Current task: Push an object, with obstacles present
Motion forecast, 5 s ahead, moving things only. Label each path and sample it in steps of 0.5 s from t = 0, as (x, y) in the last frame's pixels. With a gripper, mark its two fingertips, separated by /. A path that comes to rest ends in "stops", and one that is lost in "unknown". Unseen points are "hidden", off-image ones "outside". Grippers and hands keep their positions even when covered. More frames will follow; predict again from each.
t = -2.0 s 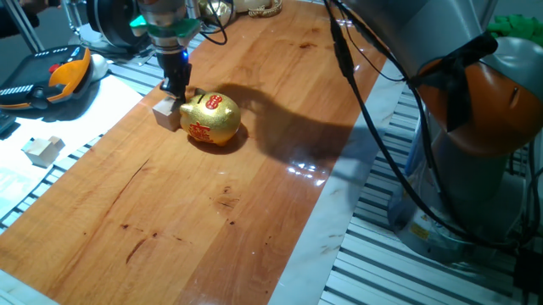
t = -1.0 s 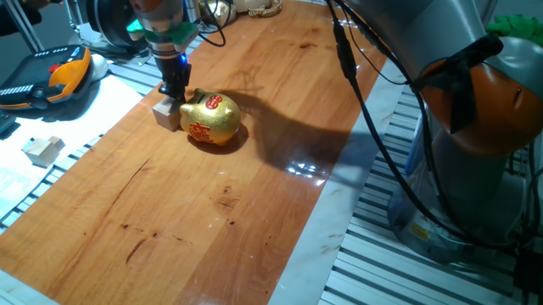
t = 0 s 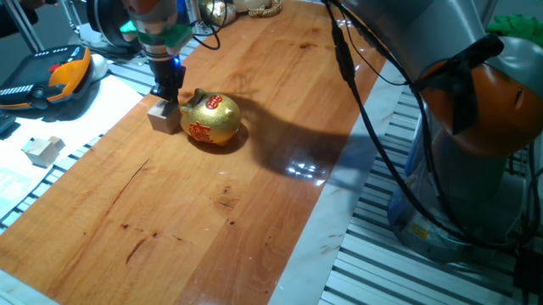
small wooden cube: (165, 117) (162, 119) (158, 122) (153, 128) (150, 132) (148, 135) (145, 139) (142, 142) stops
gripper: (172, 104)/(172, 104) (169, 108)/(169, 108) (167, 109)/(167, 109) (162, 114)/(162, 114) (160, 119)/(160, 119) (156, 120)/(156, 120) (153, 123)/(153, 123) (152, 129)/(152, 129) (151, 119)/(151, 119) (145, 116)/(145, 116) (141, 117)/(141, 117)

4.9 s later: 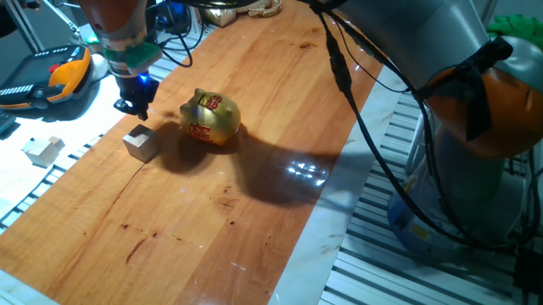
gripper: (142, 116)/(142, 116) (140, 117)/(140, 117) (140, 117)/(140, 117) (140, 117)/(140, 117) (137, 118)/(137, 118) (132, 115)/(132, 115) (128, 119)/(128, 119) (128, 126)/(128, 126) (127, 129)/(127, 129) stops

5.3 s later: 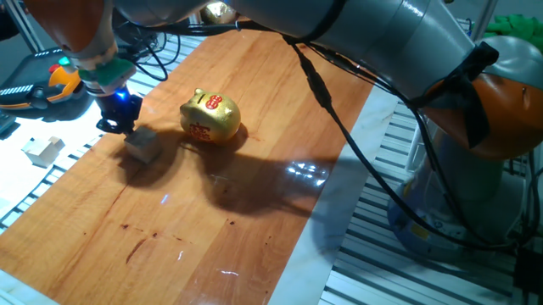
small wooden cube: (143, 144) (146, 145) (149, 147) (152, 149) (155, 150) (158, 152) (161, 154) (165, 155) (169, 155) stops
gripper: (129, 135)/(129, 135) (132, 136)/(132, 136) (137, 138)/(137, 138) (139, 140)/(139, 140) (141, 142)/(141, 142) (142, 144)/(142, 144) (146, 148)/(146, 148) (150, 145)/(150, 145) (154, 146)/(154, 146) stops

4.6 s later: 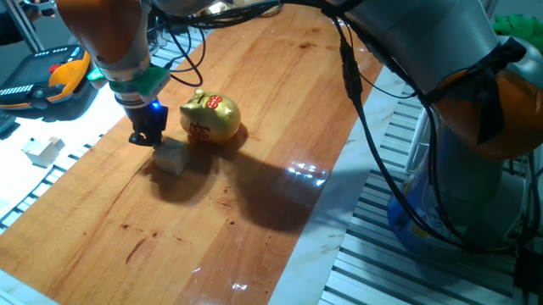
gripper: (156, 146)/(156, 146) (158, 146)/(158, 146) (160, 146)/(160, 146) (160, 146)/(160, 146) (160, 147)/(160, 147) (160, 147)/(160, 147) (161, 150)/(161, 150) (163, 148)/(163, 148) (158, 138)/(158, 138) (158, 129)/(158, 129) (163, 122)/(163, 122)

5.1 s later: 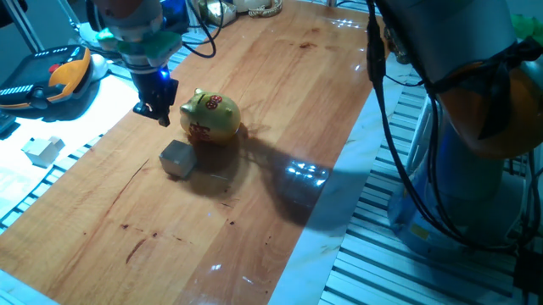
gripper: (163, 122)/(163, 122) (163, 119)/(163, 119) (164, 119)/(164, 119) (161, 120)/(161, 120) (161, 120)/(161, 120) (161, 120)/(161, 120) (160, 107)/(160, 107) (163, 95)/(163, 95) (166, 90)/(166, 90) stops

